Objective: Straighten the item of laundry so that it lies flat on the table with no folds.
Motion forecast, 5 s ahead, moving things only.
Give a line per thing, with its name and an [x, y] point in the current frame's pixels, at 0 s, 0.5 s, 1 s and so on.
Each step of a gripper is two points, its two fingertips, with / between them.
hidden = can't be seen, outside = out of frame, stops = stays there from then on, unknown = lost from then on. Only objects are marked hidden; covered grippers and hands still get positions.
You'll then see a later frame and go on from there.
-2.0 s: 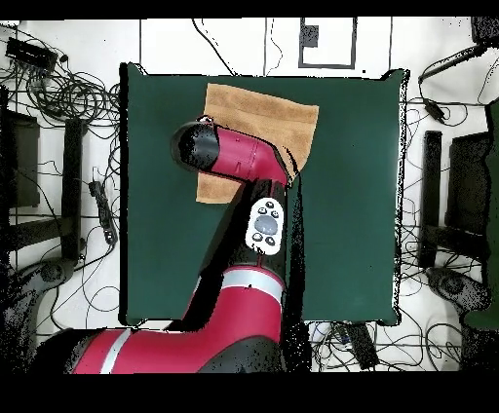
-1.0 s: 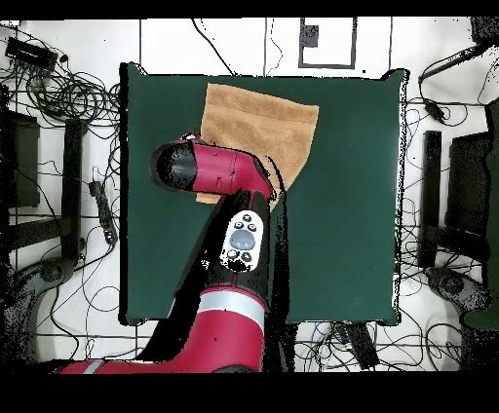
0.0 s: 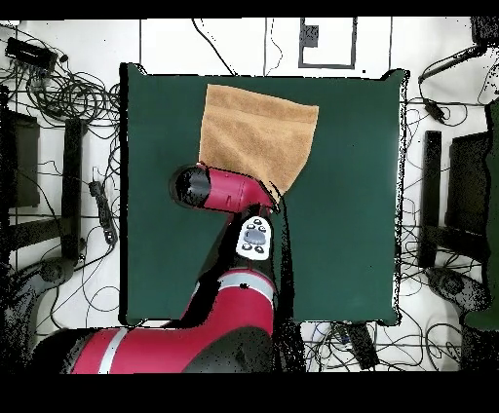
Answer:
gripper: [209, 174]/[219, 184] [210, 174]/[218, 186] [211, 176]/[216, 184] [213, 180]/[213, 180] [213, 180]/[213, 180] [205, 170]/[212, 183] [205, 169]/[212, 182] [206, 166]/[212, 179] [210, 172]/[211, 174] stops

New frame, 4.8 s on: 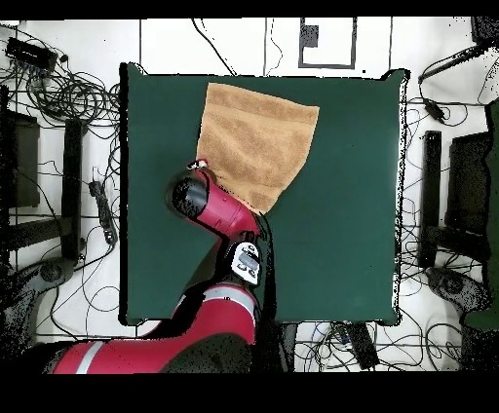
tan towel: [253, 147] [253, 147] [251, 146] [247, 146] [239, 148] [238, 148] [237, 148] [228, 151] [221, 152] stops
gripper: [210, 173]/[210, 173] [210, 173]/[210, 173] [210, 172]/[210, 172] [200, 171]/[200, 171] [191, 171]/[191, 171] [189, 169]/[189, 169] [188, 168]/[188, 168] [181, 167]/[181, 167] [166, 164]/[166, 164] [165, 161]/[165, 161] [169, 157]/[169, 157]

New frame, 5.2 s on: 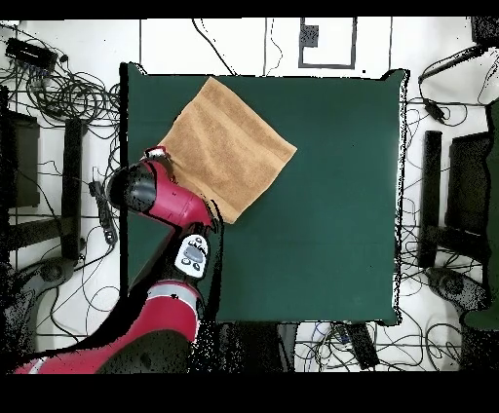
tan towel: [220, 152] [221, 152] [230, 152] [249, 156] [276, 169] [278, 171] [278, 171] [278, 171] [276, 171] [273, 171] [271, 171]
gripper: [170, 156]/[170, 156] [169, 149]/[171, 154] [183, 137]/[189, 151] [228, 145]/[234, 158] [257, 164]/[262, 177] [257, 167]/[262, 180] [259, 175]/[259, 175] [258, 174]/[258, 174] [252, 173]/[252, 173] [239, 172]/[239, 172] [235, 172]/[235, 172]

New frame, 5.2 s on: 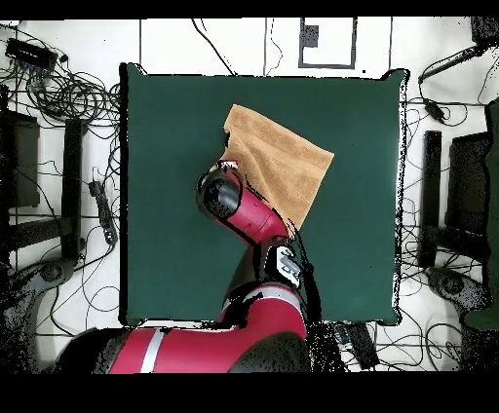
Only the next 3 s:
tan towel: [270, 171] [266, 172] [260, 174] [259, 175] [258, 175] [255, 176] [248, 178]
gripper: [233, 173]/[233, 173] [226, 176]/[226, 176] [217, 180]/[217, 180] [214, 181]/[214, 181] [213, 181]/[213, 181] [212, 182]/[212, 182] [199, 182]/[199, 191]

